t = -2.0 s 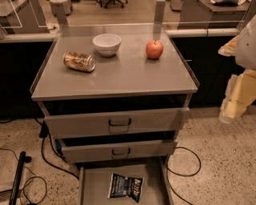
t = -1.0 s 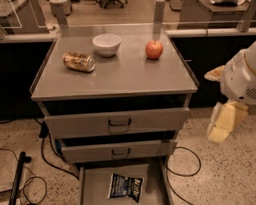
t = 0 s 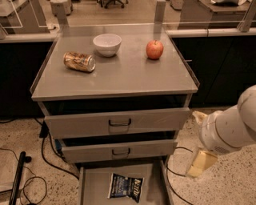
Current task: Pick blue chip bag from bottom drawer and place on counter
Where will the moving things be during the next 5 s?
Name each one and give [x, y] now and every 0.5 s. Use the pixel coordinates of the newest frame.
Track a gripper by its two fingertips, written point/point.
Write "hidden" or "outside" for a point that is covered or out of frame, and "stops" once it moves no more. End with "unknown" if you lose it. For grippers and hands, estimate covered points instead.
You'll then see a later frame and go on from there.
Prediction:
robot gripper: [193, 113]/[189, 176] [188, 118]/[184, 180] [183, 123]/[180, 183] [171, 141]/[166, 196] [169, 150]/[160, 201] [168, 153]/[159, 201] [167, 157]/[157, 202] [159, 162]/[151, 203] [154, 169]/[146, 203] [153, 170]/[142, 203] [152, 171]/[139, 203]

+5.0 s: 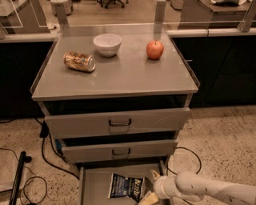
robot gripper: [152, 171]/[139, 203] [150, 171]/[138, 203] [146, 171]/[135, 203] [145, 172]/[133, 203] [144, 173]/[131, 203] [141, 176]/[129, 203] [138, 177]/[127, 203] [136, 180]/[127, 203] [133, 183]/[127, 199] [131, 187]/[128, 194] [130, 188]/[128, 193]

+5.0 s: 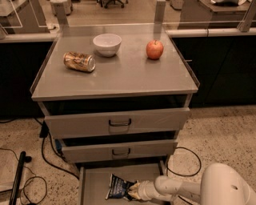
blue chip bag: [123, 189] [124, 189] [126, 187] [130, 182] [132, 177] [135, 172] [138, 166] [138, 164] [140, 158] [144, 145] [148, 128]
robot gripper: [130, 188]/[128, 193] [131, 187]/[129, 192] [133, 183]/[132, 187] [138, 179]/[137, 183] [141, 174]/[140, 178] [144, 169]/[143, 173] [148, 161]/[147, 166] [149, 159]/[148, 164] [151, 152]/[150, 158] [157, 139]/[157, 145] [163, 122]/[163, 128]

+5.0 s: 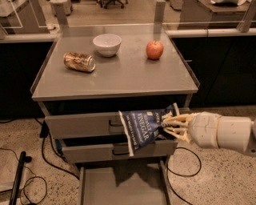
blue chip bag: [148, 128] [149, 113] [145, 103] [138, 94] [132, 80] [126, 67] [122, 62] [124, 63] [128, 64] stops
robot gripper: [163, 122]/[163, 128] [166, 107]/[166, 113] [161, 96]/[161, 102] [153, 86]/[154, 92] [147, 72]/[147, 78] [141, 58]/[141, 64] [136, 52]/[136, 58] [137, 54]/[137, 60] [140, 56]/[139, 62] stops

